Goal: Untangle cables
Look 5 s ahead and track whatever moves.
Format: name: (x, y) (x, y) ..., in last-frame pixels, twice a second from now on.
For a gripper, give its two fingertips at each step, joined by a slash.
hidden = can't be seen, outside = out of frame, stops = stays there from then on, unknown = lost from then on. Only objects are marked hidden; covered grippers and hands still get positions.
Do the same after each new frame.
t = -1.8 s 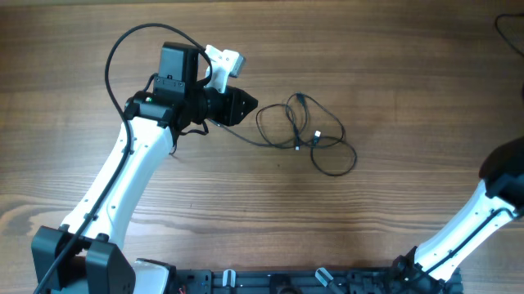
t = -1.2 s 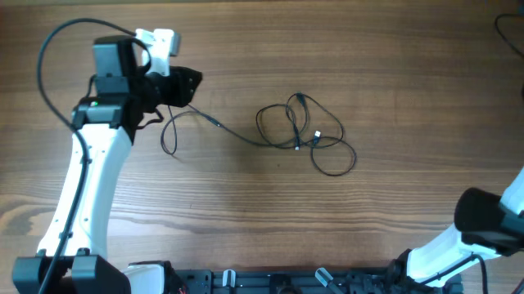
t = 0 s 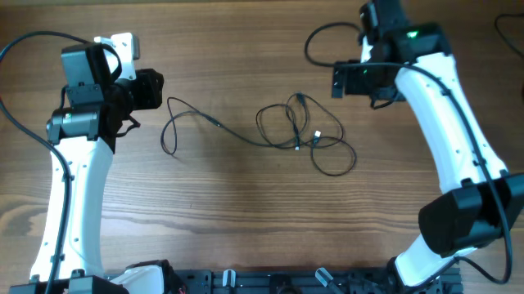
thicker black cable: (232, 127) (232, 127) (232, 127) (232, 127) (232, 127) (232, 127) (232, 127) (234, 127) (245, 125) (263, 120) (273, 118)
thin black cable with silver USB plug: (309, 136) (309, 136) (309, 136) (309, 136) (309, 136) (309, 135) (306, 134) (319, 128) (347, 112) (378, 91) (389, 80)
robot's left gripper: (146, 79)/(162, 78) (146, 80)/(163, 79) (146, 80)/(163, 79) (146, 81)/(163, 80) (146, 81)/(163, 80) (146, 81)/(163, 80) (146, 81)/(163, 80) (145, 81)/(164, 80) (149, 86)/(172, 85) (167, 91)/(198, 93) (241, 109)/(259, 134)
robot's right gripper: (336, 90)/(379, 93) (322, 121)/(360, 118) (320, 132)/(356, 128) (324, 136)/(361, 132) (321, 145)/(357, 141) (318, 144)/(353, 140) (326, 141)/(347, 140) (337, 123)/(338, 123) (382, 73)/(383, 73) (469, 36)/(470, 36) (406, 32)/(406, 32)

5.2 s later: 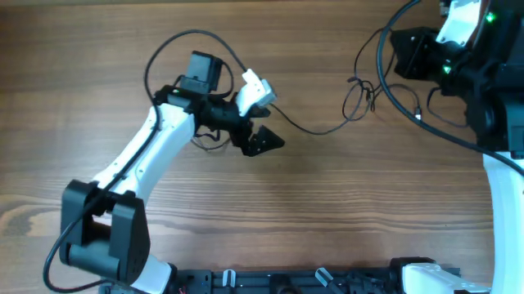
thicker black cable: (272, 118) (265, 117) (262, 116) (264, 120) (265, 124) (259, 122) (256, 119) (248, 114) (234, 103) (212, 107) (206, 113)
thin black cable with silver USB plug: (382, 82) (361, 83) (353, 79) (368, 106) (362, 103) (350, 92) (338, 93) (330, 90) (322, 88) (316, 86) (319, 92)
robot's left gripper: (269, 115)/(281, 143) (290, 117)/(294, 151) (299, 130)/(299, 136) (254, 84)/(260, 98) (243, 77)/(261, 114) (284, 100)/(295, 133) (295, 114)/(300, 130) (293, 118)/(293, 118) (248, 77)/(249, 77) (176, 72)/(176, 72) (169, 68)/(191, 83)
robot's right gripper: (392, 36)/(392, 36) (362, 40)/(363, 40) (359, 41)/(360, 41) (393, 68)/(394, 68) (377, 76)/(377, 76) (362, 59)/(363, 59) (354, 60)/(354, 60) (365, 65)/(365, 65) (390, 65)/(391, 65) (372, 66)/(372, 66) (370, 73)/(371, 73)

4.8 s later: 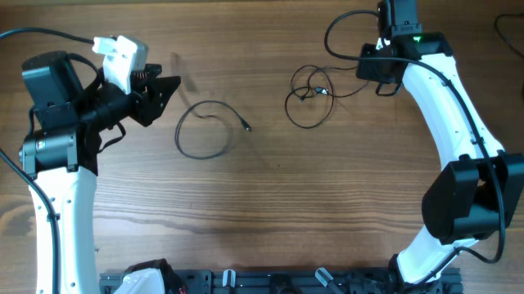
thicker black cable: (203, 118) (209, 106) stops
thin black cable with silver USB plug: (319, 92) (318, 92) (275, 92) (313, 93) (318, 96) (324, 99) (324, 100) stops
robot's left gripper: (163, 69)/(178, 79) (171, 74)/(192, 89) (171, 78)/(194, 93) stops
robot's right gripper: (372, 69)/(373, 69) (363, 69)/(364, 69) (323, 72)/(323, 72) (376, 82)/(376, 82) (366, 80)/(391, 84) (319, 71)/(353, 68) (316, 80)/(349, 76) (317, 96)/(351, 91) (314, 107)/(345, 99) (318, 113)/(343, 105) (332, 110)/(332, 109)

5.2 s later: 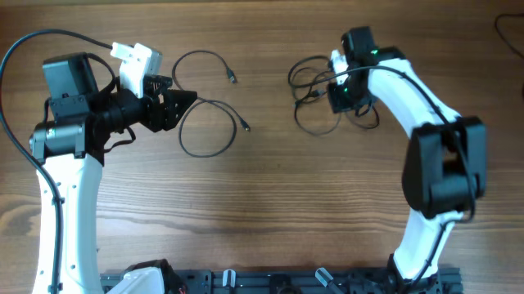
thin black cable with silver USB plug: (329, 104) (360, 88) (454, 130) (503, 155) (513, 135) (509, 116) (508, 109) (508, 112) stops
robot's left gripper: (173, 81)/(195, 95) (174, 83)/(196, 96) (175, 85)/(197, 97) (176, 88)/(197, 100) (177, 90)/(198, 102) (191, 93)/(212, 107) (203, 96)/(223, 111) (203, 94)/(223, 110) (195, 84)/(219, 102) (151, 71)/(187, 87) (108, 82)/(151, 82)
robot's right gripper: (339, 105)/(340, 105) (392, 69)/(393, 69) (519, 64)/(520, 64) outside outside outside outside outside outside (410, 25)/(456, 39) (298, 61)/(340, 50)

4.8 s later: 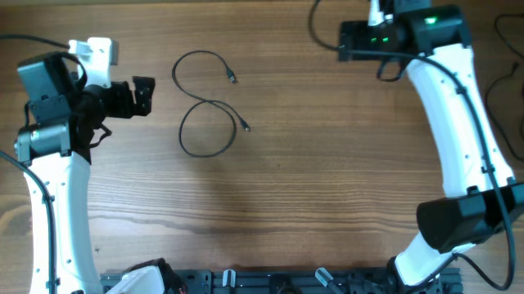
thicker black cable: (209, 106) (209, 106) (209, 106) (209, 106) (209, 106) (209, 106) (209, 106) (209, 106) (209, 106) (212, 106) (236, 90)
robot's left gripper: (111, 77)/(154, 82) (109, 84)/(151, 83) (109, 84)/(151, 82) (110, 85)/(151, 82) (114, 84)/(154, 81) (116, 84)/(156, 81) (118, 83)/(157, 81) (120, 83)/(158, 81) stops
robot's right gripper: (340, 46)/(386, 44) (256, 76)/(293, 58) (219, 113)/(249, 92) (219, 124)/(240, 96) (227, 118)/(252, 93) (219, 124)/(245, 101) (222, 129)/(248, 106) (226, 132)/(254, 111) (228, 136)/(255, 115) (241, 125)/(242, 125) (264, 91)/(265, 91)

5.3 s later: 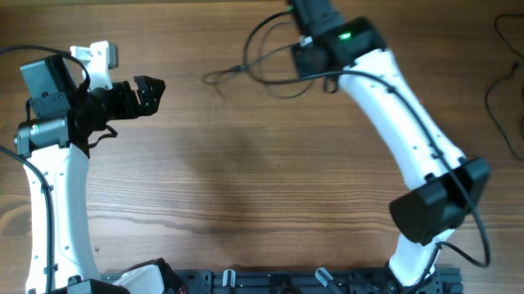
thicker black cable: (264, 65) (297, 67) (330, 68) (330, 66) (306, 62) (297, 64) (292, 67) (292, 67) (292, 69) (308, 73) (329, 73)
robot's left gripper: (127, 87)/(164, 85) (151, 87)/(187, 90) (183, 82)/(218, 92) (185, 81)/(220, 92) (184, 81)/(219, 92) (182, 81)/(218, 91) (182, 80)/(218, 90) (182, 79)/(218, 89) (182, 78)/(218, 90) (188, 79)/(223, 92) (200, 83)/(234, 98)
robot's right gripper: (319, 55)/(320, 55) (447, 35)/(449, 35) (522, 47)/(522, 48) (383, 53)/(384, 53) (355, 54)/(356, 54) (311, 53)/(325, 52) (301, 60)/(322, 58) (295, 75)/(313, 70) (304, 77)/(305, 77) (318, 84)/(319, 84) (395, 44)/(395, 44)

